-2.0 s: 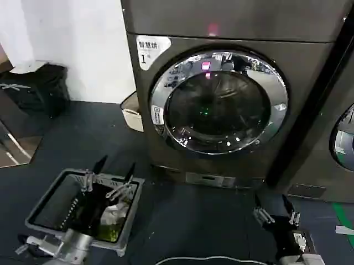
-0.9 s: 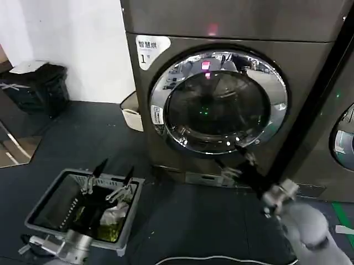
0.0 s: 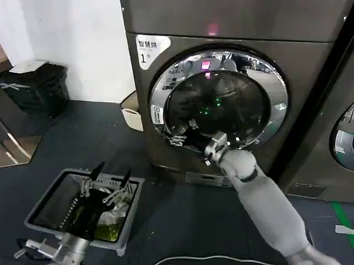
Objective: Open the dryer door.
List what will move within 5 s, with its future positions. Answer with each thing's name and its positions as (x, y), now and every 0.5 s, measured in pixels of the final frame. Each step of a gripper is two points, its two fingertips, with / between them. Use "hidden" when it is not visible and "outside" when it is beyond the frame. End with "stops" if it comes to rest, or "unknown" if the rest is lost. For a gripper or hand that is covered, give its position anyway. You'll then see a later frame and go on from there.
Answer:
round chrome-rimmed dryer door: (219, 103) (219, 103) (218, 106) (218, 114) (222, 126) (230, 138) (238, 146) (240, 148) (246, 153) (270, 165) (297, 171)
left gripper: (105, 161)/(131, 168) (104, 161)/(130, 168) (102, 160)/(128, 168) (97, 158)/(121, 164) (99, 143)/(119, 150) (125, 136)/(140, 145) (160, 146)/(173, 158) (184, 154)/(198, 170) (204, 160)/(217, 181) (227, 167)/(240, 191) (254, 173)/(268, 197)
right gripper: (157, 131)/(173, 120) (152, 128)/(166, 116) (147, 135)/(162, 118) (150, 163)/(163, 140) (161, 196)/(168, 170) (184, 223)/(190, 190) (209, 231)/(210, 196) (247, 207)/(256, 178) (287, 173)/(303, 155) outside outside

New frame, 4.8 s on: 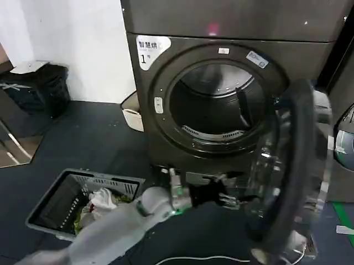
round chrome-rimmed dryer door: (291, 171) (309, 171) (326, 170) (336, 165) (339, 161) (341, 156) stops
left gripper: (245, 173)/(259, 197) (271, 172)/(286, 196) (296, 169)/(312, 195) (312, 166)/(328, 193) (309, 160)/(324, 186) (306, 155)/(320, 180) (275, 156)/(288, 180) (225, 162)/(237, 184) (175, 167)/(186, 189) (125, 176)/(133, 197) (82, 184)/(86, 206)

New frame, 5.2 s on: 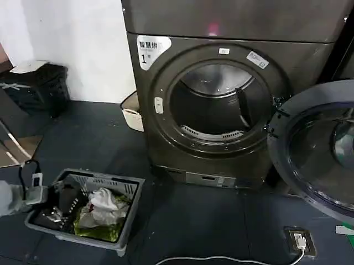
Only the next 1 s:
left gripper: (76, 186)/(79, 211) (69, 187)/(72, 210) (67, 186)/(70, 210)

